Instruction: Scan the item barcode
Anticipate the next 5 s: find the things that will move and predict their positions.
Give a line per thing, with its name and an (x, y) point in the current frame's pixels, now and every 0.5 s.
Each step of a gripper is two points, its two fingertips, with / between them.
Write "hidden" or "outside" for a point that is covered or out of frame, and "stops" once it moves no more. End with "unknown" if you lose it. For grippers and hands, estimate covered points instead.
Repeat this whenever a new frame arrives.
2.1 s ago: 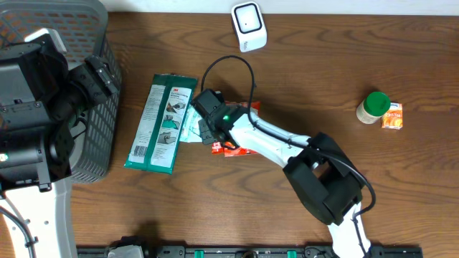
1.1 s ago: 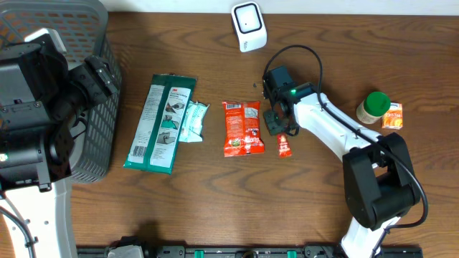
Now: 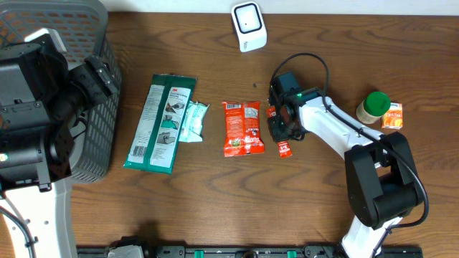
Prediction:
thin red stick sachet: (279, 132) (279, 132) (279, 132) (282, 130) (288, 124) (287, 128) (283, 133) (288, 130) (291, 128) stops
robot's right gripper: (280, 134)/(282, 134) (276, 127)/(286, 124) (271, 138)/(280, 134) (280, 135)/(280, 135) (286, 128)/(286, 128) (279, 139)/(280, 139) (282, 138)/(285, 139) (290, 130)/(293, 132) (290, 124)/(297, 128) (296, 111)/(296, 111) (289, 123)/(289, 123)

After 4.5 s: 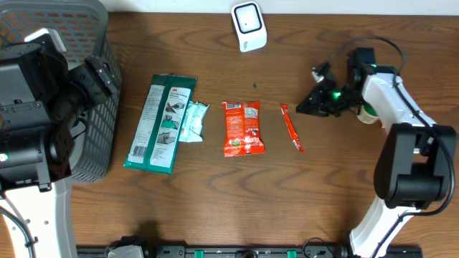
thin red stick sachet: (291, 128) (291, 128) (291, 128) (297, 126) (309, 124) (309, 124) (309, 124) (309, 124) (308, 125) (283, 113) (297, 123)
robot's right gripper: (296, 111)/(296, 111) (289, 123)/(289, 123) (289, 123)/(289, 123) (289, 127)/(289, 127) (302, 122)/(302, 122) (293, 108)/(302, 108) (300, 118)/(313, 116) (306, 119)/(310, 119) (305, 123)/(305, 123) (283, 111)/(283, 111) (297, 118)/(299, 119)

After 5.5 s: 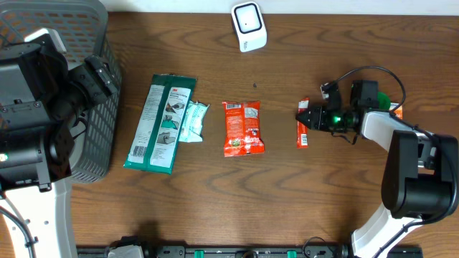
robot's right gripper: (298, 117)/(307, 118) (307, 115)/(307, 115) (301, 135)/(301, 135) (299, 116)/(299, 116) (304, 116)/(304, 116) (307, 119)/(307, 119) (293, 107)/(313, 108) (291, 120)/(306, 118) (299, 126)/(300, 126) (294, 113)/(309, 113) (291, 121)/(307, 122)

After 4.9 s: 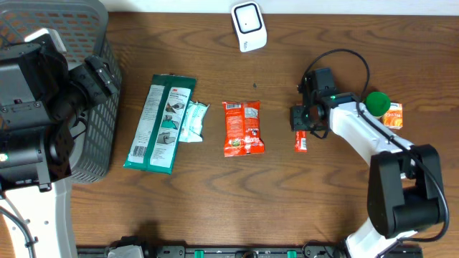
thin red stick sachet: (301, 127) (301, 127) (301, 127) (301, 127) (303, 126) (310, 117) hidden hidden (310, 93) (292, 85) (286, 85)
robot's left gripper: (71, 83)/(107, 65) (71, 82)/(106, 65) (132, 101)/(153, 94) (176, 118)/(198, 114) (180, 121)/(205, 117) (179, 119)/(205, 115) (177, 115)/(204, 112) (175, 113)/(203, 110) (212, 111)/(235, 115) (264, 109)/(279, 125) (282, 108)/(290, 121)
robot's right gripper: (292, 122)/(307, 121) (296, 121)/(315, 124) (293, 116)/(313, 119) (293, 112)/(310, 114) (299, 109)/(300, 109) (308, 92)/(308, 92) (303, 93)/(303, 93) (292, 109)/(292, 109) (311, 65)/(311, 65) (291, 60)/(291, 60) (285, 58)/(285, 58)

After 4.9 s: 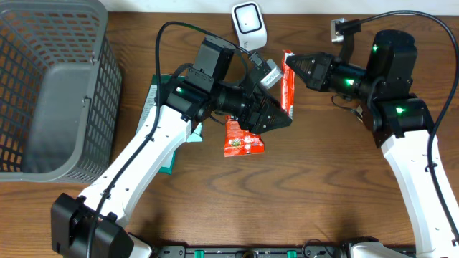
thin red stick sachet: (288, 85) (280, 84) (273, 83) (269, 83) (274, 86) (279, 90) (282, 86) (283, 72) (284, 59) (282, 37) (278, 11)
robot's left gripper: (281, 107)/(290, 121) (285, 113)/(286, 115) (277, 112)/(278, 113) (274, 115)/(274, 116) (283, 124)/(283, 125) (284, 124)/(284, 125) (284, 124)/(284, 125) (273, 104)/(279, 116) (208, 66)/(226, 67) (190, 61)/(213, 60) (160, 57)/(187, 53)
robot's right gripper: (287, 59)/(287, 59) (282, 58)/(282, 58) (280, 55)/(291, 58) (306, 65)/(311, 63) (297, 75)/(294, 72) (287, 75)/(284, 71) (280, 73)/(278, 69) (284, 63)/(284, 63) (284, 43)/(284, 43) (286, 36)/(286, 36) outside

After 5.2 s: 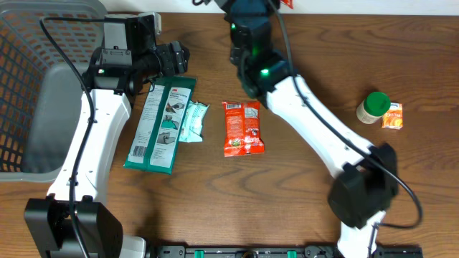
thin red stick sachet: (276, 0) (252, 1) hidden (236, 7) (238, 16) hidden (329, 45) (335, 86) (339, 116) stops
robot's right gripper: outside outside outside (227, 5)/(227, 5) (225, 13)/(225, 13) (244, 6)/(244, 6) (325, 27)/(325, 27) (333, 87)/(333, 87) (328, 95)/(348, 92) (295, 90)/(315, 89) (249, 111)/(267, 111)

